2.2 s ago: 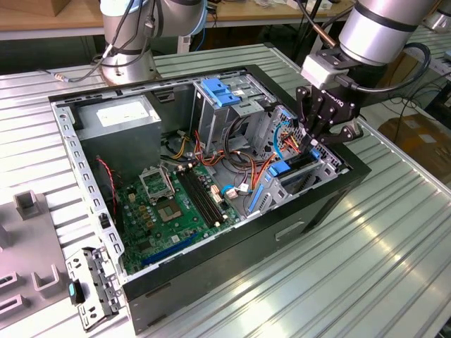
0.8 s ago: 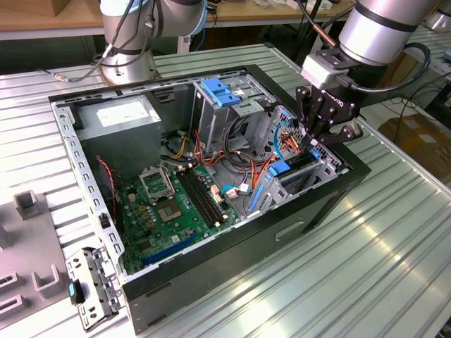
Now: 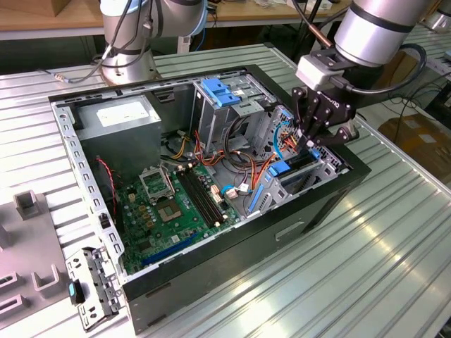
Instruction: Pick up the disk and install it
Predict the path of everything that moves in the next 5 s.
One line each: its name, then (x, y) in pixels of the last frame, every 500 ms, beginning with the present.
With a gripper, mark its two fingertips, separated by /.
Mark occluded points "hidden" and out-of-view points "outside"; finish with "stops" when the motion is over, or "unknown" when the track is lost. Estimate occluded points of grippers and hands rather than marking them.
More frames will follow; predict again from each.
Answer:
gripper: (303, 149)/(303, 149) (301, 150)/(301, 150) (301, 150)/(301, 150) (301, 150)/(301, 150) (302, 148)/(302, 148) (306, 141)/(306, 141) (306, 134)/(306, 134) (301, 129)/(301, 130) (295, 122)/(295, 122) (294, 116)/(295, 117) (295, 115)/(295, 115)

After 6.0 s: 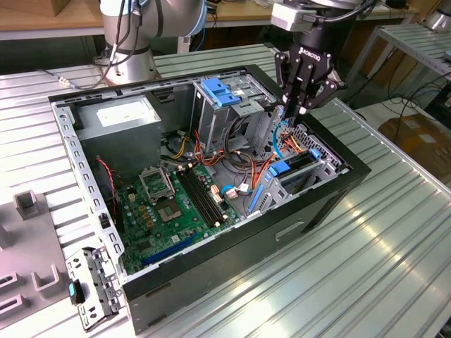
gripper: (289, 117)/(297, 123) (293, 125)/(296, 126) (294, 127)/(296, 128) (294, 127)/(296, 128) (294, 127)/(296, 128) (294, 128)/(297, 129) (295, 131)/(298, 133) (294, 131)/(297, 133) (295, 131)/(297, 133) (295, 131)/(297, 133) (295, 134)/(298, 137)

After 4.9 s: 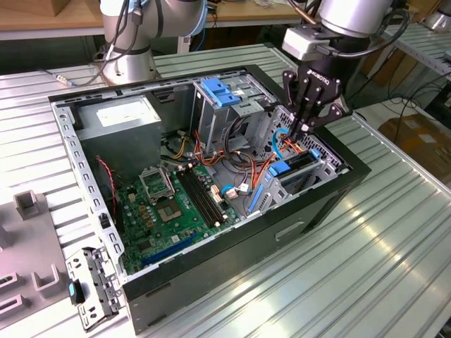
gripper: (295, 134)/(298, 136) (295, 135)/(298, 137) (289, 138)/(292, 140) (289, 138)/(291, 140) (289, 138)/(291, 140) (289, 138)/(291, 140) (289, 138)/(291, 140) (291, 141)/(293, 143) (295, 146)/(298, 148) (297, 146)/(300, 148) (299, 149)/(302, 152)

